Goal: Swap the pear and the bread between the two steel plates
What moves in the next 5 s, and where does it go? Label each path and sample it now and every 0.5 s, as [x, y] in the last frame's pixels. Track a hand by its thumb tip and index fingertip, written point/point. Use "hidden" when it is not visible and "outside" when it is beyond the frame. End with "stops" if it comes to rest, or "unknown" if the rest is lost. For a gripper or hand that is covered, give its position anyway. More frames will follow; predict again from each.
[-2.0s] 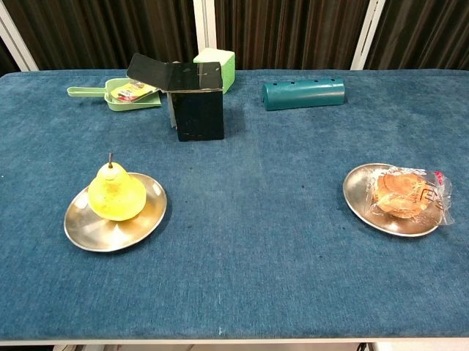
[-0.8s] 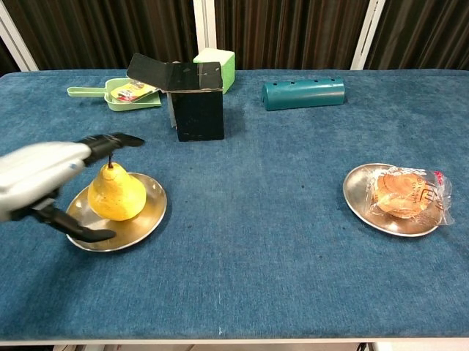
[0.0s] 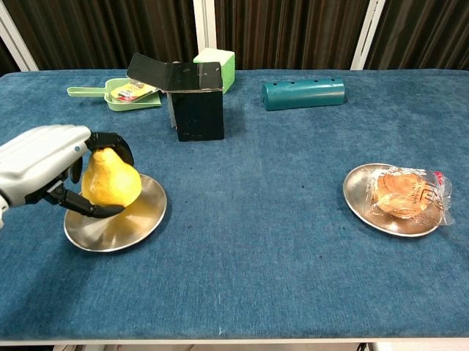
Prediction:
yellow pear: [111, 179] [177, 147] [243, 148] [237, 156] stops
bread in clear wrapper: [407, 195] [407, 195] [407, 195] [407, 195] [407, 195] [407, 195] [405, 195] [408, 196] [389, 180] [296, 212] [251, 222]
left robot hand: [123, 208]/[132, 164] [186, 179]/[199, 129] [252, 177]/[259, 135] [250, 184]/[270, 99] [144, 173]/[174, 72] [55, 175]/[85, 67] [19, 174]/[44, 66] [10, 170]/[31, 61] [0, 155]/[14, 48] outside outside
right robot hand: outside outside outside outside outside [446, 220]/[377, 141] [438, 223]/[375, 153] [439, 219]/[384, 174] [420, 202]/[367, 157] [325, 235]/[274, 186] [293, 253]/[227, 181]

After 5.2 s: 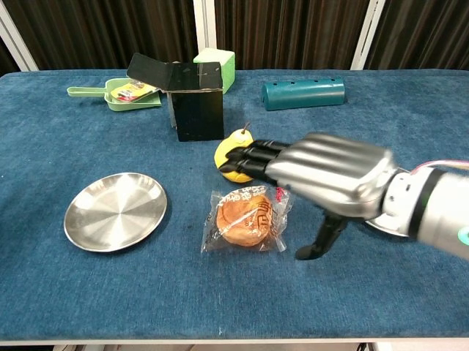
yellow pear: [238, 156] [238, 156] [238, 156] [238, 156] [239, 159] [252, 137] [361, 150] [389, 169] [390, 181] stops
left robot hand: outside outside outside outside outside outside outside outside outside [123, 276]/[183, 167] [215, 276]/[253, 196]
right robot hand: [297, 256]/[220, 170] [305, 160]/[255, 58] [274, 157]/[230, 80] [262, 176]/[226, 115] [255, 182]/[227, 136] [263, 164]/[238, 117] [371, 179]/[340, 132] [416, 203]/[368, 138] [429, 216]/[372, 138] outside outside

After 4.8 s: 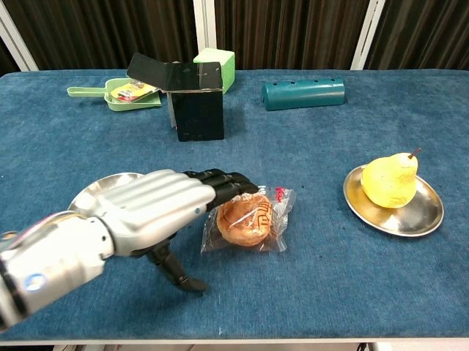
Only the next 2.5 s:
bread in clear wrapper: [247, 219] [237, 230] [207, 185] [121, 194] [110, 202] [114, 205]
left robot hand: [206, 287]/[257, 190] [228, 258]/[245, 205] [196, 214]/[215, 156] [116, 222]/[132, 169] [54, 208]/[85, 127] outside

